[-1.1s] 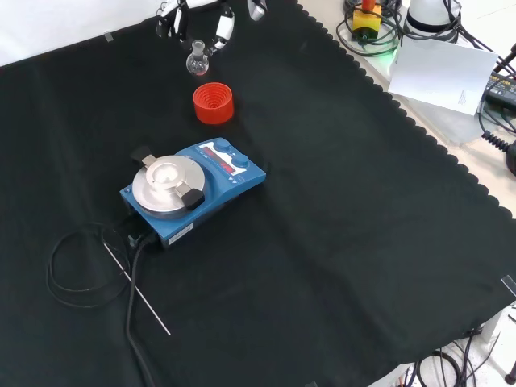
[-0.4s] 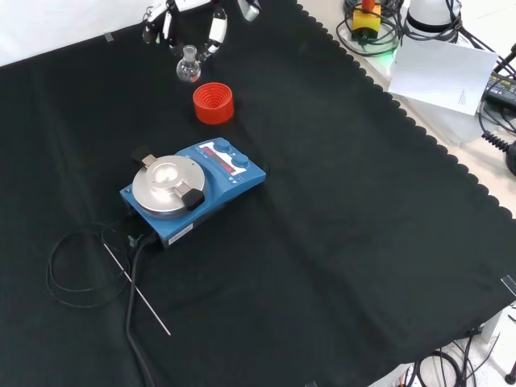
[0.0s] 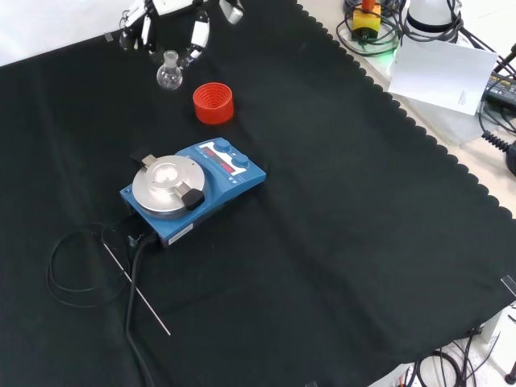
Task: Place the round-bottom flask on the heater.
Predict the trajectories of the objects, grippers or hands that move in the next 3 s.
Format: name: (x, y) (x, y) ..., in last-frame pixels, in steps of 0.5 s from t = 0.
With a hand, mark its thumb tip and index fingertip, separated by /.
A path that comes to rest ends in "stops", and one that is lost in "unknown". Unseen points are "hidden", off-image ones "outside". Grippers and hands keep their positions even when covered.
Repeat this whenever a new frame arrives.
clear round-bottom glass flask: (169, 73) (162, 99) (161, 127) (163, 147) (164, 161) (163, 165) (161, 165)
five-fingered robot hand: (181, 65)/(161, 60) (173, 91)/(153, 86) (172, 119)/(152, 114) (174, 140)/(153, 136) (175, 152)/(154, 150) (174, 156)/(152, 155) (173, 156)/(150, 155)

